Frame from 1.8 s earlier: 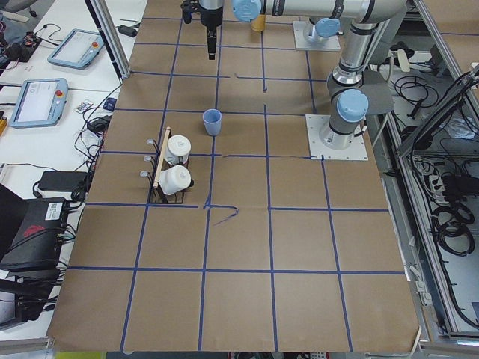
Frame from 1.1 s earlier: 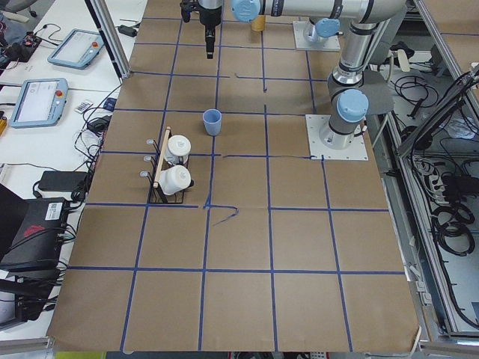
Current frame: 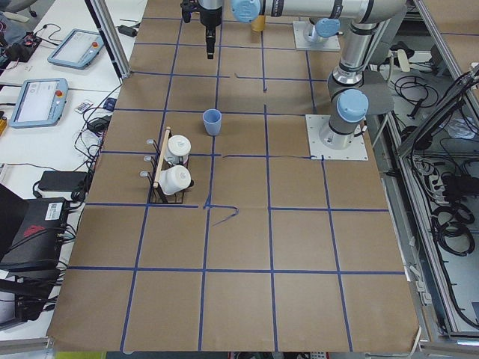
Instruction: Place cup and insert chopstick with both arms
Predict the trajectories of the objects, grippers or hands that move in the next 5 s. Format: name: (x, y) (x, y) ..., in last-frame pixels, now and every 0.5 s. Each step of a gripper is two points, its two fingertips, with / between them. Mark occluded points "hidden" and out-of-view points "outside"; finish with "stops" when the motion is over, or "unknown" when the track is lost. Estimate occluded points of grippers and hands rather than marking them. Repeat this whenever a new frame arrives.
light blue cup: (213, 122) (213, 122) (213, 122) (213, 122) (213, 122) (213, 122) (213, 121) (214, 114) (216, 89) (217, 63) (218, 58)
robot's left gripper: (211, 60)/(211, 45) (210, 60)/(210, 45) (210, 65)/(211, 50) (207, 104)/(209, 89) (210, 124)/(212, 109) (212, 133)/(214, 118) (214, 133)/(215, 128) (213, 123)/(213, 122) (215, 91)/(215, 90) (218, 65)/(218, 64) (223, 62)/(223, 62)
robot's right gripper: outside outside outside outside outside outside outside outside outside outside (249, 3)/outside

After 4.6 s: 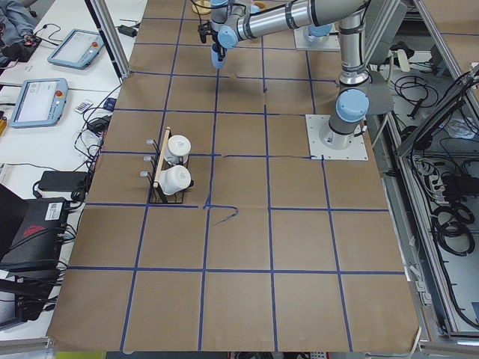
light blue cup: (218, 56) (218, 59) (219, 62) (219, 65) stops
robot's left gripper: (220, 62)/(220, 62) (223, 64)/(222, 63) (222, 72)/(222, 71) (221, 71)/(221, 70) (213, 65)/(212, 55) (195, 56)/(196, 42) (195, 51)/(197, 36) (201, 47)/(203, 32) stops
robot's right gripper: (246, 1)/outside (250, 4)/outside (251, 5)/outside (251, 4)/outside (251, 5)/outside (251, 4)/(252, 0) (251, 4)/(252, 1) (251, 2)/(251, 1) outside outside outside

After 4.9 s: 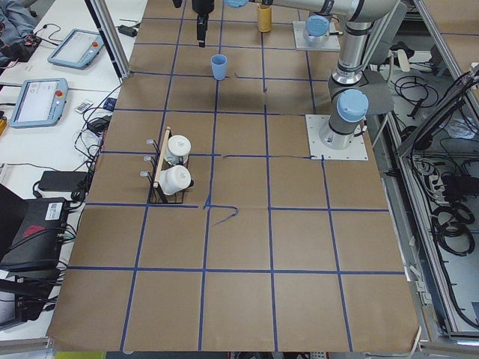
pink chopstick: hidden hidden hidden hidden hidden hidden hidden (214, 35) (215, 38) (217, 43) (220, 51)
robot's right gripper: outside outside outside outside outside (207, 5)/(208, 4) (211, 17)/(212, 16) (214, 20)/(214, 19) (215, 23)/(216, 22) (215, 24)/(216, 23) (211, 19)/(215, 11)

